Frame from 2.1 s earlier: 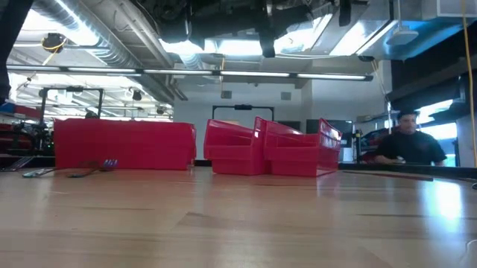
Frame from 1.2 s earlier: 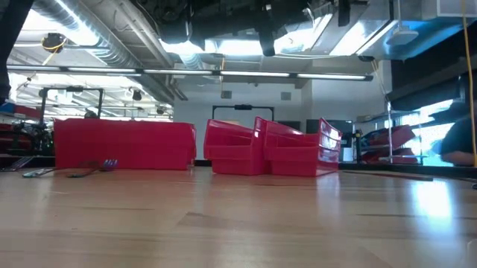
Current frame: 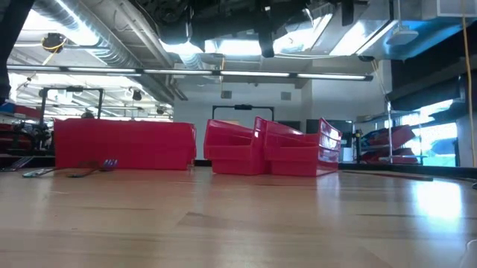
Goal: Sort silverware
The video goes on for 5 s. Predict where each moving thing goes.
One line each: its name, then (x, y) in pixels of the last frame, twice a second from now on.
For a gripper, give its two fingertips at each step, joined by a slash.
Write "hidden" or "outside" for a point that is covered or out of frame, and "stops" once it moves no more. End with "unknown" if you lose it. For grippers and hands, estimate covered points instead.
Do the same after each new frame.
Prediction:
metal spoon: (306, 8) (303, 14) (289, 41) (271, 65) (272, 65) (272, 65) (272, 68) (271, 82) (270, 91) (269, 95) (266, 98)
robot's left gripper: outside (307, 8)/(307, 7) (294, 55)/(294, 54) (271, 80)/(271, 79) (271, 80)/(272, 79) (271, 80)/(272, 79) (270, 80)/(271, 80) (267, 94)/(268, 94) (265, 112)/(266, 112) stops
robot's right gripper: outside outside outside/(330, 7) (331, 8)/(334, 20) (335, 20)/(338, 31) stops

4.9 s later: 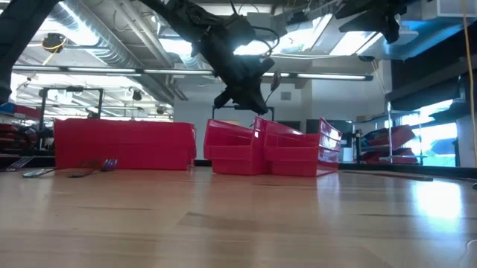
metal spoon: (268, 95) (261, 108) (264, 125) hidden hidden hidden hidden hidden hidden hidden hidden
robot's left gripper: (263, 113)/(264, 113) (255, 120)/(255, 120) (257, 140)/(258, 139) (254, 141)/(257, 140) (252, 142)/(255, 141) (265, 130)/(267, 129) (290, 66)/(292, 64) (288, 53)/(290, 51) (300, 36)/(301, 32) (305, 20)/(306, 16) (307, 11)/(308, 6)
robot's right gripper: (335, 19)/(338, 30) (335, 19)/(338, 30) (335, 19)/(338, 30) (335, 19)/(338, 30) (335, 19)/(338, 30) (335, 19)/(338, 30) (333, 17)/(337, 30) (331, 45)/(334, 56) (379, 99)/(388, 102) (391, 139)/(401, 137) (394, 163)/(409, 160)

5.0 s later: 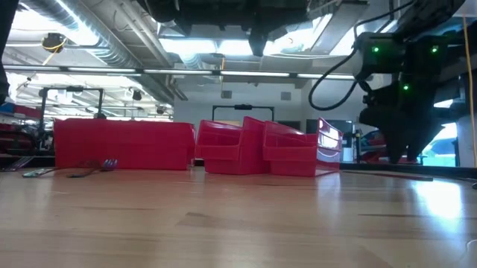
metal table knife: (390, 176) (390, 176) (390, 176) (391, 176) (402, 178) (409, 180) (414, 182) stops
robot's left gripper: (307, 11)/(308, 7) (307, 14)/(307, 10) (305, 21)/(306, 17) (305, 22)/(306, 18) (305, 22)/(306, 18) (306, 20)/(307, 16) (306, 22)/(307, 18) (305, 23)/(306, 19) (305, 26)/(306, 22) (303, 31)/(305, 27) (302, 34)/(304, 31)
robot's right gripper: (394, 163)/(409, 160) (392, 179)/(409, 176) (396, 181)/(406, 179) (402, 182)/(407, 182) (413, 182)/(419, 181) (443, 181)/(448, 183) (408, 137)/(410, 139) (405, 151)/(405, 151) (388, 164)/(388, 164) (382, 175)/(382, 175) (382, 175)/(382, 175)

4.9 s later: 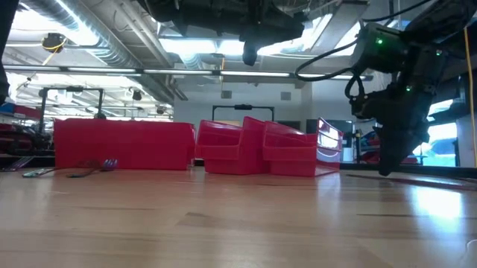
metal table knife: (414, 182) (413, 183) (409, 184) (408, 185) (408, 185) (408, 185) (408, 185) (408, 185) (408, 185) (397, 186) (390, 187)
robot's left gripper: (302, 34)/(304, 31) (302, 36)/(303, 32) (301, 36)/(303, 33) (302, 36)/(303, 33) (306, 30)/(306, 29) (324, 33)/(324, 32) (336, 12)/(337, 11) (333, 20)/(334, 19) (333, 20)/(334, 19) (333, 20)/(334, 19) (328, 34)/(329, 32)
robot's right gripper: (382, 175)/(382, 175) (382, 185)/(382, 185) (391, 177)/(391, 177) (400, 146)/(400, 146) (452, 123)/(450, 132) outside (475, 181)/(467, 180) (469, 203)/(466, 198) (472, 203)/(470, 201) stops

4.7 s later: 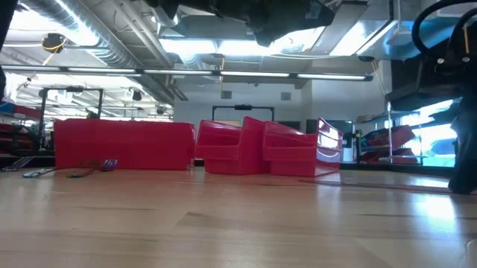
metal table knife: (392, 187) (388, 187) (385, 187) (376, 189) (371, 191) stops
robot's left gripper: (333, 20)/(334, 19) (320, 49)/(321, 47) (318, 51)/(319, 50) (315, 67)/(316, 65) (312, 72)/(313, 70) (294, 111)/(295, 106) (293, 158)/(299, 149) (290, 181)/(297, 186) (298, 182)/(305, 188) (300, 180)/(306, 188) (300, 196)/(308, 204)
robot's right gripper: (469, 201)/(467, 201) (473, 199)/(469, 197) (467, 196)/(462, 194) (444, 193)/(444, 193) (443, 190)/(430, 183) (431, 182)/(408, 168) (418, 171)/(405, 164) (410, 147)/(404, 147) (409, 146)/(403, 146) (408, 144)/(403, 145) (407, 142)/(401, 143)

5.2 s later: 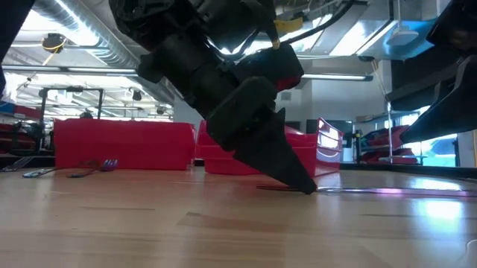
robot's left gripper: (301, 196)/(307, 203) (303, 198)/(306, 202) (303, 198)/(305, 202) (302, 199)/(306, 202) (297, 202)/(299, 206) (296, 198)/(296, 205) (301, 190)/(310, 192) (296, 148)/(313, 141) (316, 184)/(329, 189) (307, 194)/(314, 203) (296, 199)/(301, 208)
robot's right gripper: (407, 142)/(401, 143) (408, 143)/(402, 144) (408, 143)/(402, 144) (415, 149)/(408, 149) (415, 149)/(408, 149) (405, 136)/(398, 135) (412, 139)/(403, 139) (446, 153)/(428, 153) outside/(459, 158) stops

